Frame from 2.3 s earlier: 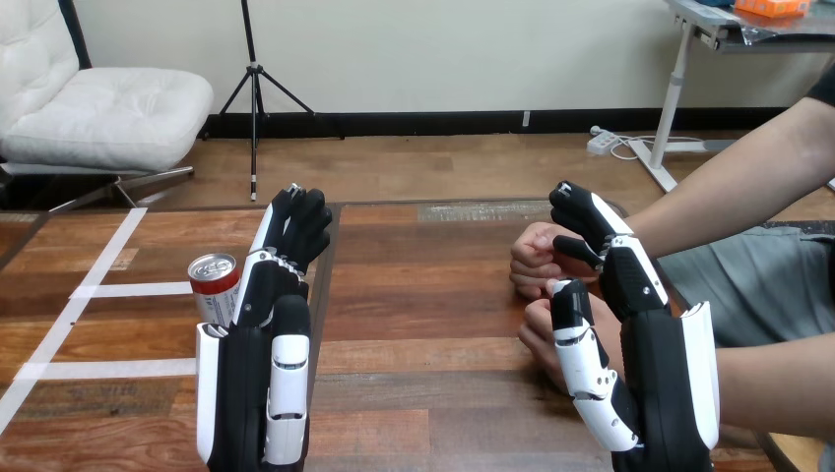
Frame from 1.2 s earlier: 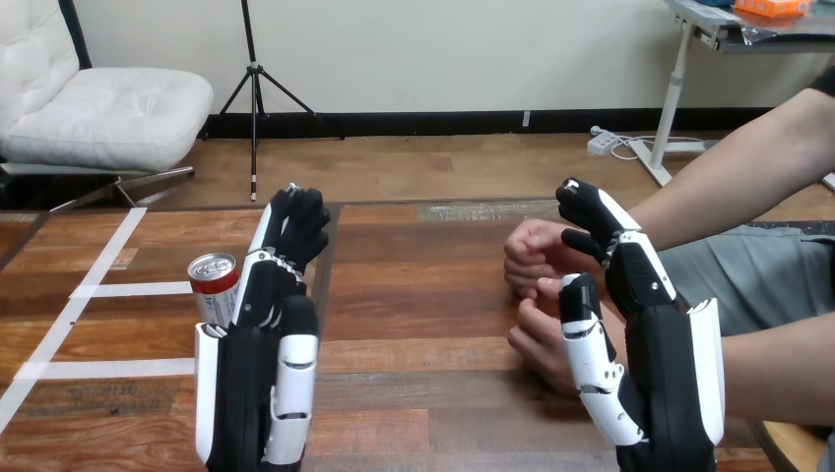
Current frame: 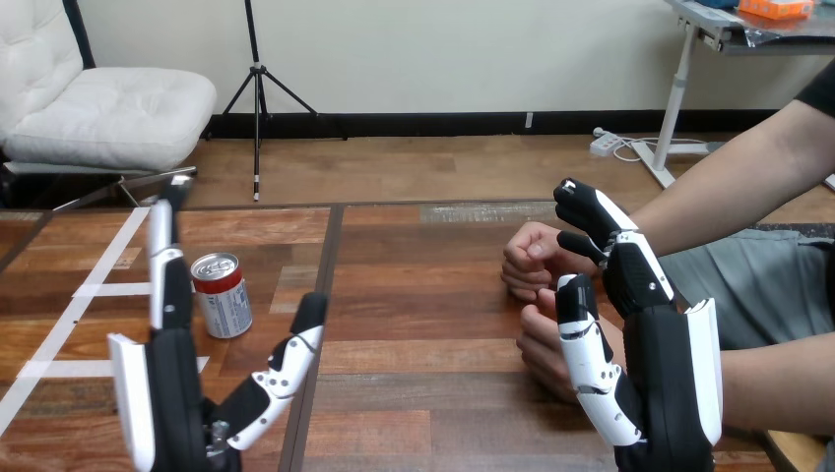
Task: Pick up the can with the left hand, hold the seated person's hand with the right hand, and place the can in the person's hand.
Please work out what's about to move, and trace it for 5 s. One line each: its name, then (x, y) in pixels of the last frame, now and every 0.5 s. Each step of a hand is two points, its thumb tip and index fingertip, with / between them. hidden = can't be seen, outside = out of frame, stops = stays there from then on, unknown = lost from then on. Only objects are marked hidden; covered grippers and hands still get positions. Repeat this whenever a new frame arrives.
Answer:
left robot hand: (316, 296)/(181, 179) (301, 294)/(152, 182) (284, 280)/(144, 174) (272, 261)/(143, 163) (263, 249)/(146, 160) (263, 244)/(158, 164) (270, 238)/(170, 163) (276, 243)/(179, 169) (282, 248)/(187, 175) (290, 253)/(195, 181) (293, 252)/(198, 180)
human hand on the left: (532, 252)/(534, 265) (537, 259)/(533, 266) (538, 262)/(532, 267) (535, 261)/(531, 267) (533, 262)/(529, 266) (531, 265)/(528, 267) (530, 269)/(526, 269) (529, 270)/(525, 269) (529, 272)/(525, 269) (520, 272)/(517, 269) (512, 274)/(511, 269)
human hand on the right: (540, 293)/(539, 317) (542, 293)/(541, 319) (544, 295)/(541, 321) (543, 297)/(541, 321) (540, 300)/(540, 323) (537, 302)/(538, 323) (532, 301)/(535, 322) (526, 295)/(530, 317) (520, 289)/(524, 311) stops

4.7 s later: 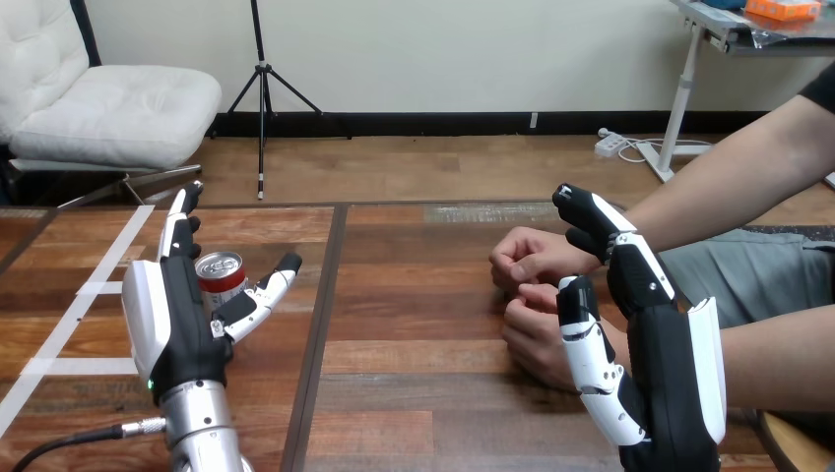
left robot hand: (294, 256)/(198, 184) (292, 250)/(197, 177) (290, 253)/(197, 181) (290, 254)/(199, 182) (290, 255)/(201, 182) (289, 259)/(205, 186) (289, 264)/(211, 193) (288, 269)/(215, 199) (286, 274)/(217, 204) stops
right robot hand: (573, 279)/(560, 189) (574, 278)/(560, 190) (577, 278)/(561, 190) (578, 277)/(563, 190) (579, 277)/(564, 190) (581, 277)/(566, 191) (583, 278)/(568, 192) (588, 279)/(571, 194) (596, 278)/(576, 195) (608, 272)/(584, 188) (613, 269)/(587, 185)

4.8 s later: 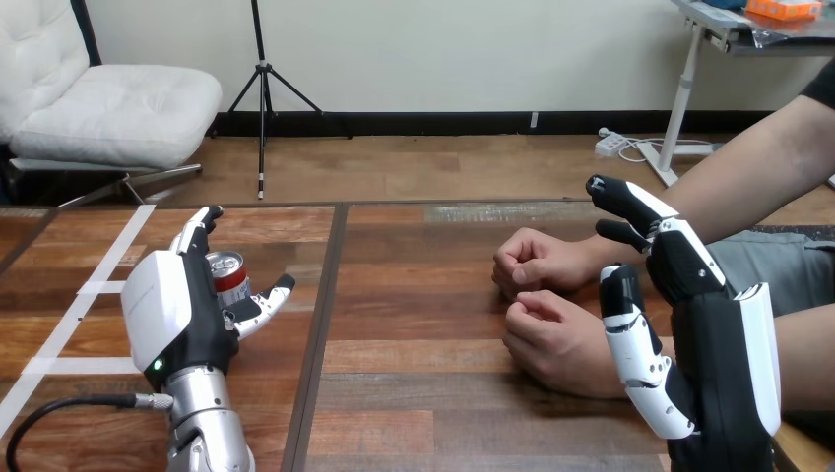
left robot hand: (288, 276)/(219, 207) (295, 272)/(221, 202) (290, 265)/(213, 197) (286, 266)/(207, 198) (281, 272)/(203, 209) (275, 279)/(199, 221) (272, 285)/(196, 230) (275, 289)/(200, 234) (278, 293)/(203, 239) (278, 291)/(203, 237) (277, 284)/(203, 230)
right robot hand: (616, 267)/(590, 183) (608, 271)/(582, 188) (605, 272)/(579, 188) (604, 274)/(577, 188) (603, 275)/(576, 189) (601, 276)/(575, 191) (600, 277)/(574, 193) (599, 282)/(571, 200) (598, 287)/(569, 206) (602, 287)/(577, 207) (602, 287)/(578, 208)

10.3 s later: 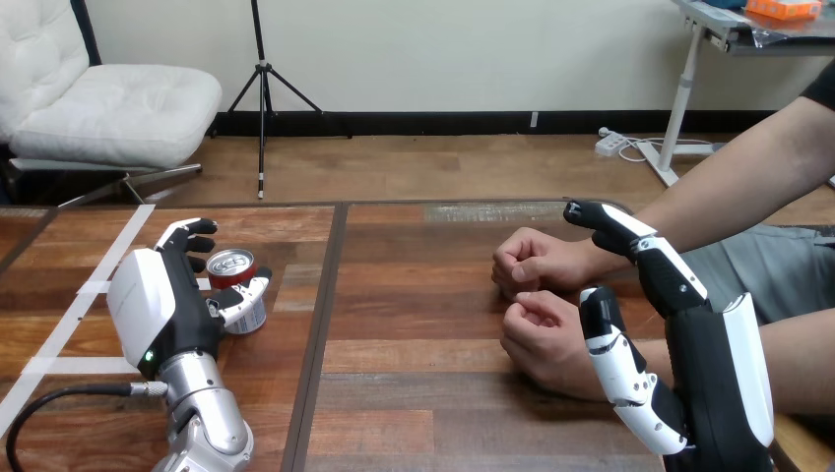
left robot hand: (266, 270)/(215, 224) (264, 278)/(207, 228) (266, 279)/(195, 229) (269, 280)/(189, 231) (274, 279)/(192, 232) (281, 277)/(201, 233) (286, 269)/(212, 225) (290, 266)/(223, 218) (290, 270)/(226, 220) (290, 278)/(231, 226) (294, 280)/(235, 232)

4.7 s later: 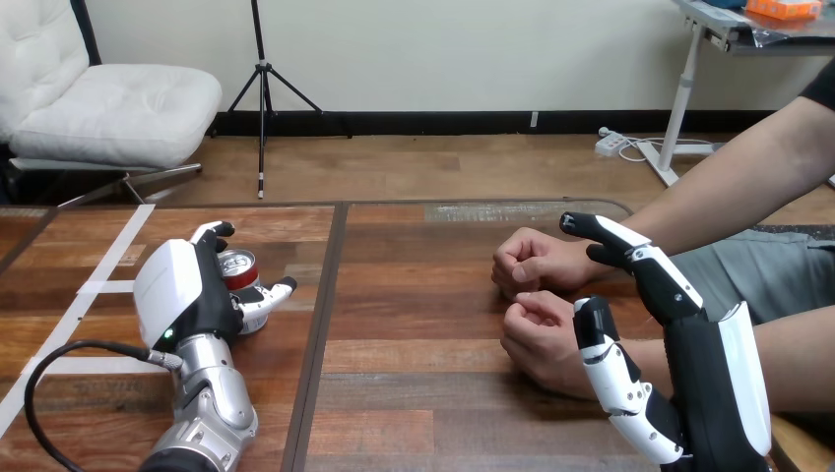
silver and red can: (240, 292) (241, 292) (244, 293) (247, 295) (257, 303) (264, 308) (264, 308) (265, 308) (267, 307) (270, 306) (273, 302)
left robot hand: (292, 280)/(234, 229) (295, 280)/(236, 233) (292, 284)/(239, 236) (288, 287)/(243, 239) (294, 279)/(252, 240) (300, 278)/(257, 243) (301, 278)/(258, 243) (303, 278)/(261, 244) (303, 279)/(261, 245) (305, 279)/(264, 244) (309, 276)/(267, 241)

